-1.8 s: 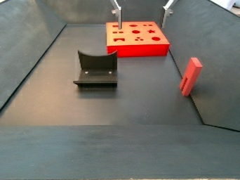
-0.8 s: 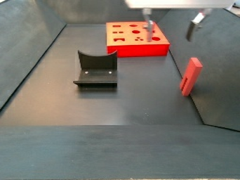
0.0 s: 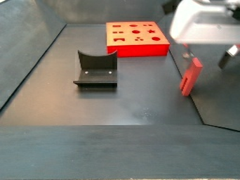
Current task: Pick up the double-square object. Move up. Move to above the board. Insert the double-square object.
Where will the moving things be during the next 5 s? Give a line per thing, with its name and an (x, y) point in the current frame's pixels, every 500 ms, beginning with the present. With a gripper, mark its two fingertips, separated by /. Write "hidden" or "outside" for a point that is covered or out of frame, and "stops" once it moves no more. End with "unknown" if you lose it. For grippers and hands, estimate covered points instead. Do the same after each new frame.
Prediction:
red double-square peg: (191, 77) (191, 77) (193, 78) (193, 78) (194, 72) (195, 63) (195, 53) (194, 33) (197, 15) hidden hidden
gripper: (189, 68)/(219, 68) (186, 67)/(216, 67) (189, 69)/(203, 69) (190, 70)/(203, 70) (186, 66)/(200, 67) (189, 57)/(203, 57) (190, 42)/(205, 44) (190, 20)/(205, 23) outside/(209, 1) outside outside

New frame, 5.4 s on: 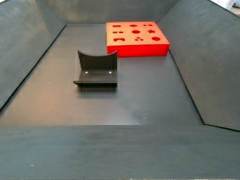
red double-square peg: hidden hidden hidden hidden hidden hidden hidden hidden hidden (121, 0) (120, 6)

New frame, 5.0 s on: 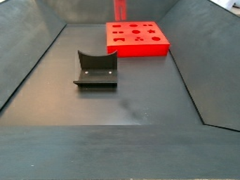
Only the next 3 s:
red double-square peg: (120, 6) (114, 12) (115, 16) (116, 18) (119, 18) stops
gripper: outside (113, 4)/(115, 8) (116, 8)/(117, 12) (116, 10)/(117, 14) (121, 11)/(122, 14) (119, 11)/(120, 14) (121, 16)/(122, 19)

